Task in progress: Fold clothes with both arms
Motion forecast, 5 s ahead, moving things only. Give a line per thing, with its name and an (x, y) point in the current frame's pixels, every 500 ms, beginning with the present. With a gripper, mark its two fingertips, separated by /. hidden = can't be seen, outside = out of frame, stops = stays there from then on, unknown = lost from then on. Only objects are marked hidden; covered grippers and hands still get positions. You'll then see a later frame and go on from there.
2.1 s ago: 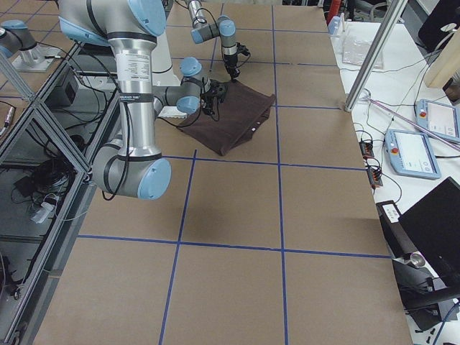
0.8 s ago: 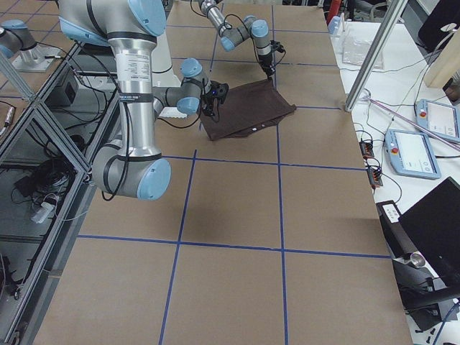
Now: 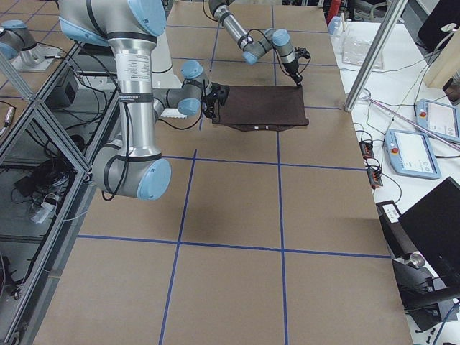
robot's left gripper: (298, 87)/(299, 87) (302, 84)/(305, 87) (299, 76)/(303, 83) (287, 62)/(289, 68) (284, 59)/(285, 65) stops
robot's right gripper: (221, 101)/(215, 117) (221, 102)/(215, 118) (221, 107)/(216, 122) (224, 107)/(219, 118) (219, 111)/(216, 122) (219, 116)/(217, 126) (217, 116)/(215, 126) (217, 118)/(214, 128) (219, 122)/(216, 132) (222, 128)/(218, 138) (228, 123)/(223, 134)

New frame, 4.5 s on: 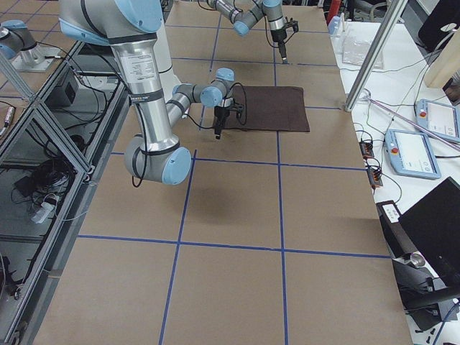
robot's left gripper: (284, 59)/(285, 65) (281, 60)/(283, 66) (249, 71)/(255, 75) (226, 81)/(234, 86) (220, 84)/(228, 89) (219, 84)/(226, 90) (220, 85)/(224, 89) (219, 86)/(222, 89) (217, 87)/(220, 90) (218, 88)/(219, 89) (218, 86)/(218, 86)
robot's right gripper: (222, 129)/(218, 139) (228, 123)/(224, 134) (232, 104)/(229, 116) (234, 96)/(231, 110) (234, 96)/(231, 109) (234, 95)/(231, 109) (234, 95)/(231, 109) (234, 96)/(231, 109) (234, 96)/(231, 109) (234, 96)/(230, 109) (231, 97)/(227, 110)

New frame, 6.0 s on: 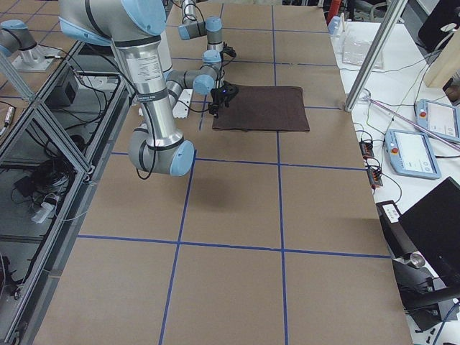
dark brown shirt: (261, 109) (261, 109) (261, 109) (261, 109) (261, 109) (261, 109) (261, 109) (261, 109) (260, 109) (260, 110) (252, 107)
robot's right gripper: (228, 109)/(218, 119) (227, 113)/(217, 122) (225, 115)/(215, 124) (225, 116)/(215, 125) (226, 116)/(216, 126) (225, 118)/(215, 127) (224, 120)/(214, 129) (223, 121)/(214, 128) (221, 121)/(217, 125) (219, 121)/(219, 121) (219, 114)/(218, 114)

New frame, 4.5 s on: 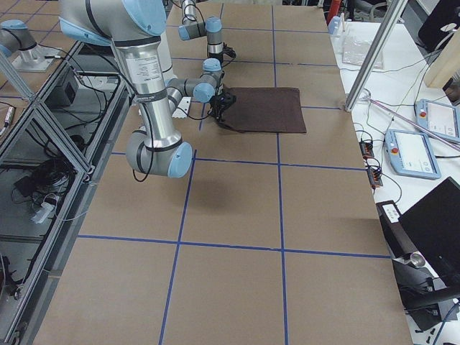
dark brown shirt: (259, 110) (251, 107) (244, 103) (245, 103) (245, 103) (248, 103) (254, 103) (257, 103) stops
robot's left gripper: (218, 86)/(219, 86) (216, 83)/(217, 83) (199, 71)/(200, 71) (198, 65)/(198, 65) (221, 65)/(221, 66) (236, 67)/(237, 67) (261, 73)/(262, 73) (279, 68)/(283, 71) (279, 60)/(284, 66) (290, 26)/(290, 33) outside/(285, 1)
robot's right gripper: (220, 120)/(219, 121) (219, 113)/(218, 114) (207, 102)/(206, 102) (203, 99)/(202, 100) (226, 100)/(226, 101) (247, 105)/(247, 105) (264, 109)/(263, 110) (286, 108)/(276, 116) (297, 111)/(287, 122) (314, 155)/(312, 172) (305, 206)/(309, 230)

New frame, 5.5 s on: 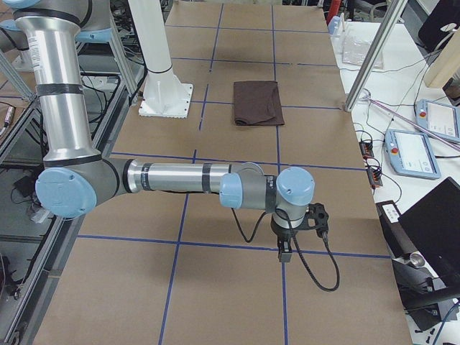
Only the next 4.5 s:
robot's left gripper: outside outside outside/(252, 1) outside/(252, 1) outside/(252, 0) outside/(253, 0) outside/(254, 0) outside/(258, 0) stops
robot's right gripper: (279, 229)/(281, 256) (242, 221)/(243, 247) (234, 220)/(233, 246) (234, 221)/(232, 248) (237, 220)/(234, 246) (243, 226)/(241, 252) (245, 227)/(242, 254) stops

